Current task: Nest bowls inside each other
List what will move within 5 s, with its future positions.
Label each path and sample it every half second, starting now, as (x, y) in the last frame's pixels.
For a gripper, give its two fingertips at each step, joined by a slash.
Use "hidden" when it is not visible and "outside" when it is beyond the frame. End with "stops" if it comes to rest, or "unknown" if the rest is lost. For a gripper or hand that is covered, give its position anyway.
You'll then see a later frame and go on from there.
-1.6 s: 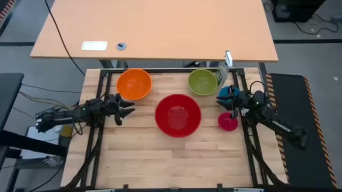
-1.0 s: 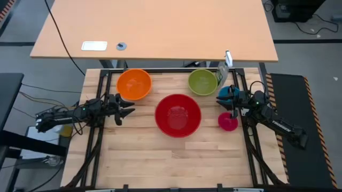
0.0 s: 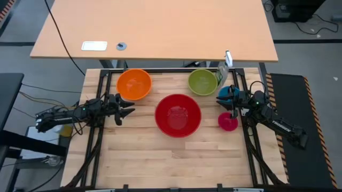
orange bowl: (134, 84) (134, 84) (134, 84) (134, 84) (134, 84) (134, 84) (134, 84) (134, 84) (134, 84) (137, 89) (156, 99)
robot's left gripper: (134, 104)/(135, 110) (134, 104)/(135, 110) (133, 101)/(133, 106) (125, 93)/(123, 98) (122, 86)/(119, 87) (121, 81)/(124, 81) (118, 85)/(124, 84) (112, 86)/(121, 85) (115, 87)/(120, 87) (123, 90)/(123, 90) (140, 79)/(140, 79)
robot's right gripper: (217, 101)/(216, 98) (217, 101)/(216, 98) (217, 99)/(217, 96) (238, 74)/(237, 73) (238, 75)/(236, 75) (212, 74)/(213, 74) (190, 73)/(191, 71) (186, 77)/(190, 71) (186, 77)/(190, 72) (186, 78)/(189, 73) (188, 80)/(192, 76)

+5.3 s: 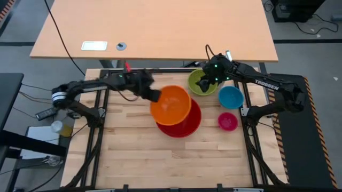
orange bowl: (170, 105) (177, 113) (180, 116) (180, 116) (180, 116) (179, 116) (180, 117) (180, 117) (180, 117) (180, 115) (180, 114)
green bowl: (203, 82) (203, 82) (203, 82) (204, 82) (197, 77) (179, 107) (181, 122) (182, 122) (182, 122) (181, 120) (181, 117)
robot's left gripper: (157, 98)/(158, 98) (165, 104)/(167, 105) (162, 94)/(166, 97) (158, 87)/(162, 90) (151, 82)/(155, 86) (150, 78)/(154, 80) (152, 78)/(156, 81) (158, 87)/(160, 91) (178, 117)/(179, 120) (184, 126)/(187, 131) (185, 123)/(189, 128)
robot's right gripper: (196, 84)/(201, 79) (202, 92)/(206, 86) (204, 98)/(206, 91) (203, 99)/(203, 97) (199, 93)/(199, 93) (189, 120)/(189, 119) (189, 128)/(186, 121) (207, 117)/(209, 109) (222, 112)/(226, 107) (219, 112)/(222, 107) (219, 111)/(222, 105)

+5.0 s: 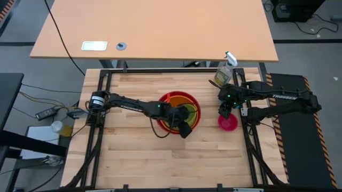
orange bowl: (180, 114) (177, 113) (175, 112) stops
green bowl: (181, 117) (178, 116) (176, 114) (174, 113) stops
blue bowl: (231, 97) (231, 97) (231, 97) (231, 97) (231, 97) (231, 97) (231, 97) (222, 97) (206, 96) (189, 100) (177, 108)
robot's left gripper: (185, 123)/(189, 128) (184, 123)/(184, 123) (182, 117)/(182, 118) (180, 115)/(184, 122) (175, 114)/(178, 119) (173, 108)/(176, 114) (166, 106)/(170, 112) (159, 101)/(162, 107) (162, 100)/(165, 106) (160, 99)/(163, 103) (149, 96)/(151, 98)
robot's right gripper: (219, 111)/(222, 105) (218, 110)/(221, 105) (218, 110)/(221, 105) (222, 109)/(226, 104) (221, 107)/(225, 103) (222, 106)/(226, 101) (220, 107)/(224, 102) (220, 104)/(220, 104) (216, 105)/(217, 104) (190, 112)/(190, 111) (182, 121)/(182, 119)

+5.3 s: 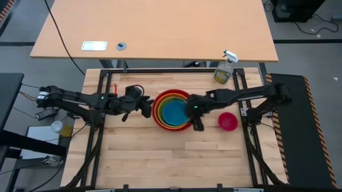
small pink bowl: (228, 122) (228, 122) (228, 122) (224, 121) (203, 117) (183, 113) (177, 114) stops
robot's left gripper: (150, 97)/(154, 100) (151, 98)/(155, 102) (151, 97)/(155, 101) (151, 97)/(155, 101) (150, 97)/(155, 101) (150, 97)/(155, 101) (150, 99)/(155, 103) (147, 101)/(151, 105) (134, 87)/(138, 91) (135, 89)/(136, 92) (128, 92)/(128, 92)
robot's right gripper: (187, 124)/(186, 117) (217, 122)/(217, 115) (225, 118)/(227, 112) (224, 116)/(224, 115) (215, 117)/(215, 116) (185, 106)/(185, 105) (183, 110)/(185, 107) (197, 101)/(198, 97) (206, 103)/(207, 100) (210, 101)/(208, 99) (222, 99)/(220, 97)

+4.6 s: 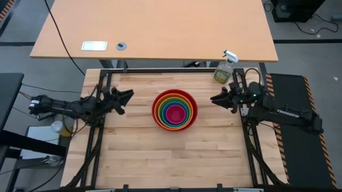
robot's left gripper: (133, 90)/(134, 92) (128, 93)/(128, 93) (131, 97)/(131, 97) (133, 102)/(133, 102) (136, 111)/(136, 111) stops
robot's right gripper: (212, 101)/(210, 99) (223, 99)/(222, 98) (219, 101)/(219, 100) (216, 104)/(215, 103) (220, 106)/(219, 105) stops

